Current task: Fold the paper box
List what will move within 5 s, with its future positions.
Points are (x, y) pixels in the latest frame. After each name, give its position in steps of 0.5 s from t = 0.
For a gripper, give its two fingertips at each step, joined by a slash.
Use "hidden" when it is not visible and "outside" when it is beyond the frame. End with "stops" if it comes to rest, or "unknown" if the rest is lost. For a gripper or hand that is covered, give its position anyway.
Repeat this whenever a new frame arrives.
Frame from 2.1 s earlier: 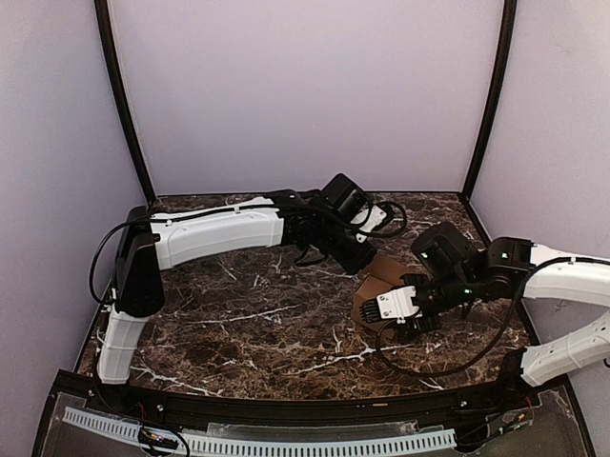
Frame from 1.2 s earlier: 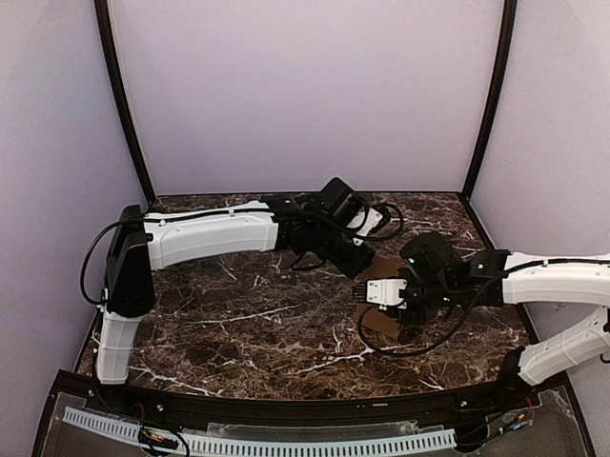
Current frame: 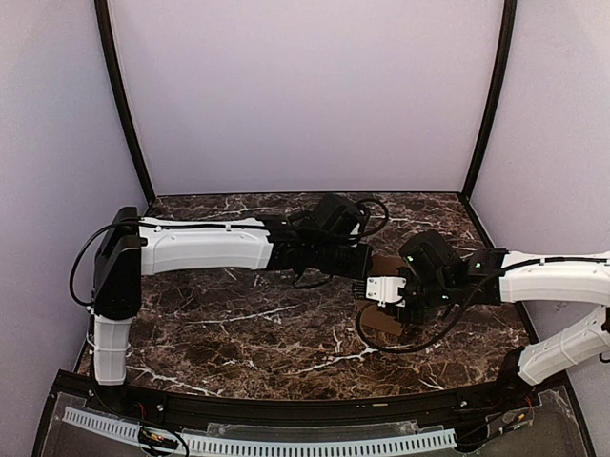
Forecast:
brown cardboard box: (385, 296) (385, 296) (384, 298) (385, 298) (392, 283) (392, 289) (392, 302) (391, 300) (391, 305) stops
robot's left gripper: (369, 267)/(372, 267) (366, 268)/(367, 268) (357, 268)/(358, 268) (360, 269)/(361, 269) (375, 241)/(376, 241) (363, 270)/(364, 270) (365, 272)/(366, 272) (378, 265)/(379, 265) (378, 270)/(379, 271) (379, 273)/(380, 273) (376, 276)/(377, 276)
robot's right gripper: (380, 308)/(382, 293) (380, 308)/(380, 294) (381, 305)/(382, 289) (392, 290)/(393, 267) (415, 246)/(424, 221) (417, 245)/(427, 223) (428, 302)/(428, 273) (418, 315)/(417, 290) (420, 319)/(419, 289) (421, 326)/(417, 296) (421, 324)/(416, 297)

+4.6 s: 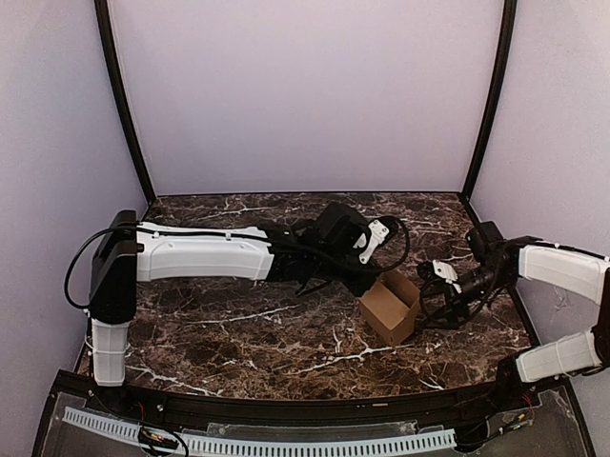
brown cardboard box: (391, 308) (390, 308) (390, 308) (389, 310) (391, 313) (392, 315) (391, 317) (391, 318) stops
robot's left gripper: (378, 273)/(379, 273) (376, 276)/(376, 277) (374, 276)/(375, 276) (370, 279)/(371, 279) (374, 284)/(375, 285) (373, 285)/(374, 285) (374, 288)/(375, 288) (374, 288)/(376, 289) (373, 288)/(374, 289) (372, 291)/(373, 291) (365, 294)/(366, 294)
robot's right gripper: (421, 326)/(417, 297) (420, 324)/(416, 296) (419, 324)/(414, 297) (419, 324)/(414, 297) (418, 325)/(413, 298) (418, 327)/(412, 299) (414, 331)/(409, 304) stops

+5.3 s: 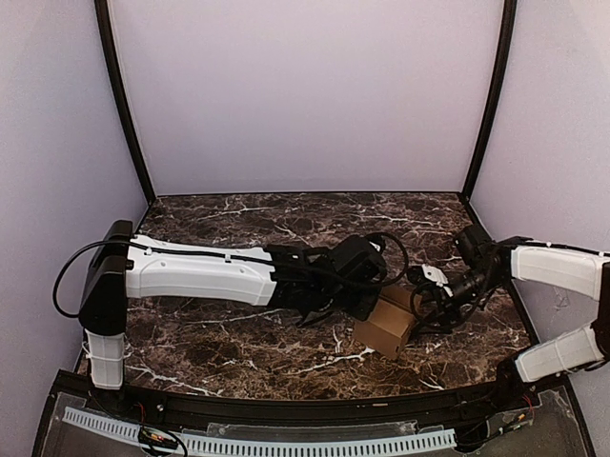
brown cardboard box: (387, 323) (386, 323) (386, 324) (385, 325) (384, 326) (384, 326) (379, 330) (377, 331) (376, 332) (375, 335) (381, 334)
robot's left gripper: (366, 295)/(367, 296) (364, 295)/(365, 295) (365, 295)/(366, 295) (365, 295)/(366, 296) (365, 295)/(366, 295) (367, 296)/(368, 296) (366, 296)/(367, 297) (360, 300)/(361, 301) (355, 304)/(358, 307) (344, 308)/(354, 316) (350, 306)/(362, 318)
robot's right gripper: (413, 332)/(408, 305) (420, 320)/(413, 292) (427, 308)/(422, 286) (417, 314)/(412, 293) (414, 316)/(411, 297) (416, 315)/(413, 296) (410, 322)/(407, 303) (405, 327)/(401, 307) (405, 336)/(399, 316) (408, 337)/(402, 317) (413, 334)/(408, 313)

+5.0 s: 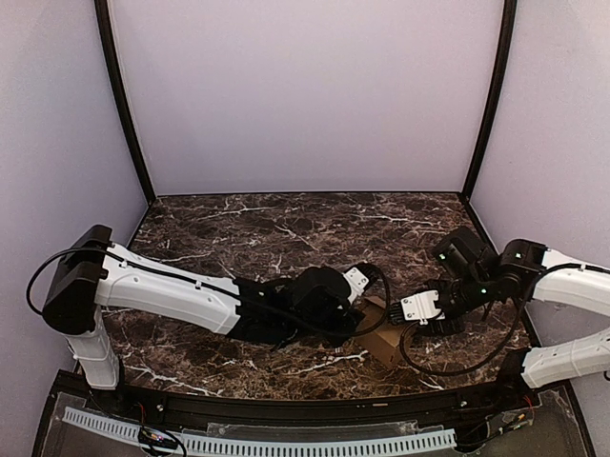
robot's left gripper: (351, 305)/(363, 317) (342, 310)/(355, 323) (348, 327)/(353, 333) (361, 329)/(364, 332) (365, 326)/(367, 329) (362, 321)/(365, 324) (346, 292)/(360, 305) (315, 256)/(331, 257) (315, 267)/(332, 268) (356, 283)/(370, 288) (366, 292)/(370, 294)
robot's right gripper: (414, 334)/(409, 313) (421, 335)/(417, 313) (428, 317)/(424, 296) (420, 327)/(413, 306) (407, 339)/(400, 320) (400, 339)/(394, 320) (406, 313)/(402, 291) (386, 320)/(381, 300) (376, 330)/(370, 312) (392, 320)/(385, 297) (399, 336)/(394, 319)

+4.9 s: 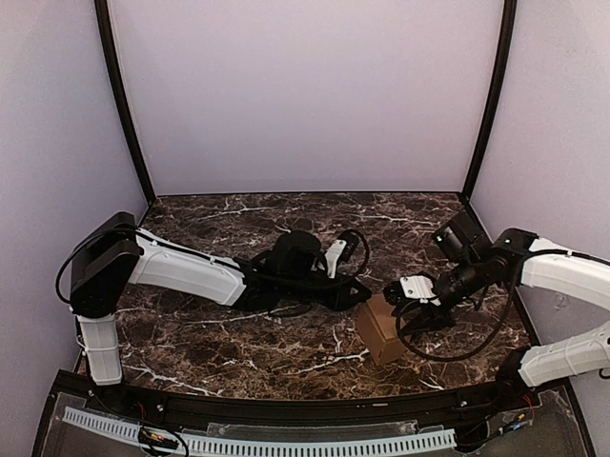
robot's left gripper: (365, 293)/(370, 295) (367, 293)/(370, 293) (368, 293)/(368, 294) (366, 294)/(366, 294) (365, 293)/(368, 294) (346, 272)/(355, 275) (342, 286)/(353, 291) (360, 324)/(366, 329) (365, 314)/(371, 319) (349, 290)/(359, 296) (365, 300)/(378, 307)
robot's right gripper: (400, 333)/(394, 315) (397, 341)/(392, 327) (393, 342)/(389, 330) (391, 343)/(387, 330) (401, 338)/(396, 321) (402, 308)/(401, 284) (388, 262)/(394, 242) (380, 283)/(380, 273) (380, 288)/(378, 279) (388, 288)/(387, 279) (384, 291)/(383, 283)

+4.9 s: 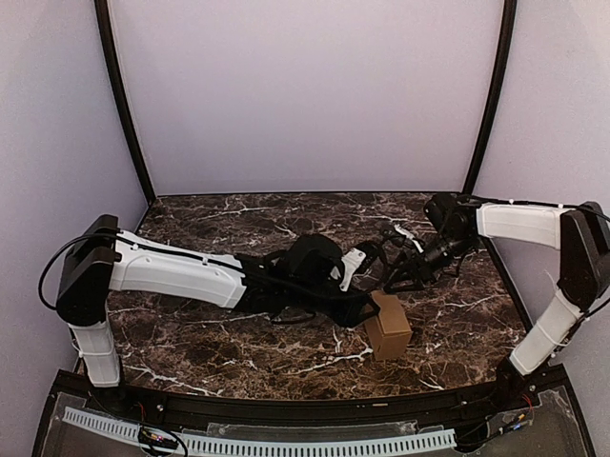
brown cardboard box: (387, 326) (385, 326) (382, 326) (379, 327) (378, 327) (378, 327) (375, 327) (371, 325) stops
robot's left gripper: (365, 302)/(378, 310) (368, 302)/(379, 307) (365, 299)/(374, 303) (361, 299)/(371, 303) (352, 270)/(365, 276) (370, 285)/(379, 291) (373, 290)/(378, 292) (357, 292)/(362, 293) (340, 293)/(346, 295) (341, 293)/(347, 295) (356, 288)/(359, 289)
robot's right gripper: (386, 290)/(385, 281) (381, 294)/(380, 290) (379, 294)/(379, 293) (380, 293)/(379, 292) (399, 275)/(399, 263) (410, 300)/(409, 284) (389, 339)/(384, 320) (387, 340)/(383, 319) (388, 327)/(385, 307) (386, 337)/(381, 322) (388, 341)/(385, 329)

